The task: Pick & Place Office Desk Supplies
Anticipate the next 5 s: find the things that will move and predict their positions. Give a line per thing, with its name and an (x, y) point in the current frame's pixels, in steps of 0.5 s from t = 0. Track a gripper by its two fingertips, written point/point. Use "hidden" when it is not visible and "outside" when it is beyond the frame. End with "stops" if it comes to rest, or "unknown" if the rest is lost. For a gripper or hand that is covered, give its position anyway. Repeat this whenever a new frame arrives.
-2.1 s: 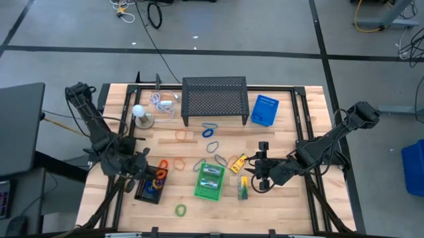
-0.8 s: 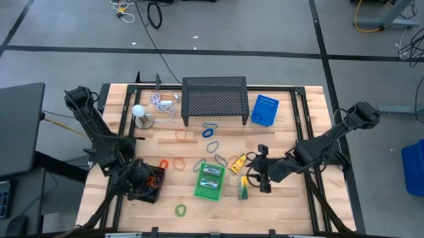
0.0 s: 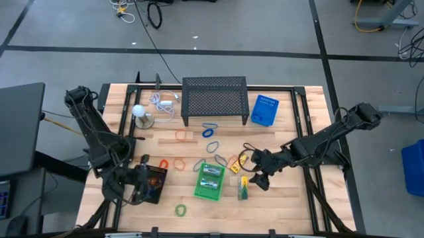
blue and yellow glue pack: (243, 188) (243, 188) (243, 188) (243, 188) (244, 188) (243, 190) (236, 192) (226, 194) (212, 190) (204, 186) (204, 186)
robot's left gripper: (163, 179)/(162, 186) (165, 172)/(164, 178) (165, 172)/(164, 178) (162, 176)/(161, 182) (161, 175)/(160, 181) (161, 171)/(161, 177) (161, 166)/(161, 172) (161, 163)/(161, 169) stops
robot's right gripper: (250, 182)/(252, 172) (242, 190)/(248, 186) (246, 186)/(255, 182) (241, 186)/(249, 183) (242, 187)/(250, 184) (241, 187)/(244, 185) (238, 196)/(240, 193) (229, 200)/(229, 195) (214, 191)/(214, 187) (204, 190)/(205, 185) (208, 190)/(209, 186)

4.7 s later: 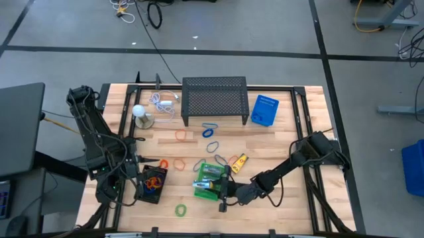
blue and yellow glue pack: (203, 185) (205, 186) (207, 186) (213, 185) (213, 187) (212, 189) (212, 188) (212, 186) (212, 185) (214, 187) (214, 189)
robot's right gripper: (205, 189)/(206, 184) (209, 190)/(209, 185) (208, 192)/(210, 183) (209, 187)/(212, 178) (207, 193)/(208, 189) (209, 202)/(209, 202) (213, 198)/(213, 198) (212, 190)/(212, 190) (212, 187)/(212, 187) (213, 195)/(213, 195) (210, 197)/(210, 197)

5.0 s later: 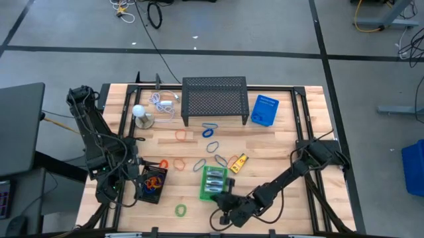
robot's left gripper: (161, 164)/(161, 170) (161, 164)/(161, 170) (161, 164)/(161, 170) (160, 162)/(161, 168) (160, 157)/(161, 163) (165, 151)/(167, 156) (168, 141)/(171, 146) (170, 139)/(173, 144) (170, 141)/(173, 145) (172, 144)/(174, 149) (172, 145)/(174, 151)
robot's right gripper: (210, 197)/(210, 197) (215, 202)/(215, 202) (235, 181)/(235, 179) (252, 169)/(250, 161) (250, 164)/(246, 155) (244, 164)/(240, 156) (265, 163)/(262, 154) (260, 165)/(255, 158) (243, 166)/(240, 156) (242, 167)/(241, 165) (245, 166)/(242, 158)

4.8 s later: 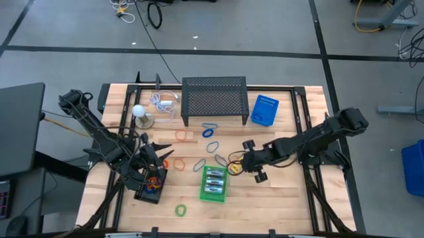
yellow glue tube: (239, 163) (240, 164) (240, 165) (240, 165) hidden hidden hidden hidden hidden hidden (253, 169)
robot's right gripper: (245, 167)/(243, 162) (245, 167)/(240, 158) (244, 168)/(238, 160) (249, 170)/(242, 163) (257, 170)/(252, 164) (241, 176)/(240, 171) (239, 169)/(239, 169) (243, 171)/(243, 171) (250, 180)/(250, 180) (257, 179)/(257, 179) (265, 169)/(265, 169)

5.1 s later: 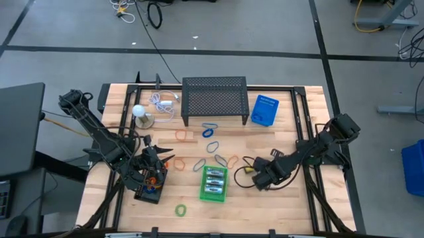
yellow glue tube: (253, 169) (254, 169) (253, 170) (252, 169) hidden hidden hidden hidden hidden hidden (238, 194)
robot's right gripper: (267, 167)/(267, 167) (261, 169)/(261, 167) (261, 170)/(259, 159) (260, 170)/(256, 160) (257, 172)/(252, 162) (257, 172)/(252, 163) (254, 170)/(253, 168) (255, 170)/(254, 168) (255, 173)/(254, 170) (249, 180)/(248, 178) (238, 193)/(237, 190)

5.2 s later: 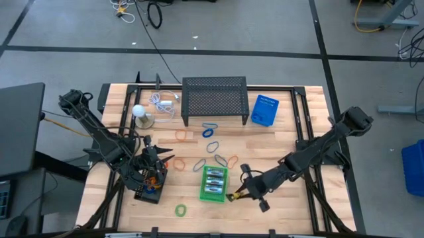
blue and yellow glue pack: (214, 189) (214, 189) (214, 189) (214, 189) (214, 189) (213, 189) (212, 189) (210, 188) (209, 187) (208, 186) (204, 184)
yellow glue tube: (238, 194) (227, 204) (222, 200) (220, 198) (222, 199) (223, 198) (223, 198) (218, 196) (216, 194) (215, 191) (211, 190)
robot's right gripper: (236, 198)/(235, 195) (226, 208)/(224, 205) (218, 202)/(216, 200) (218, 202)/(216, 200) (223, 204)/(220, 202) (223, 203)/(220, 201) (222, 201)/(219, 199) (219, 202)/(216, 200) (219, 201)/(216, 199) (217, 196)/(215, 194) (213, 194)/(209, 189)

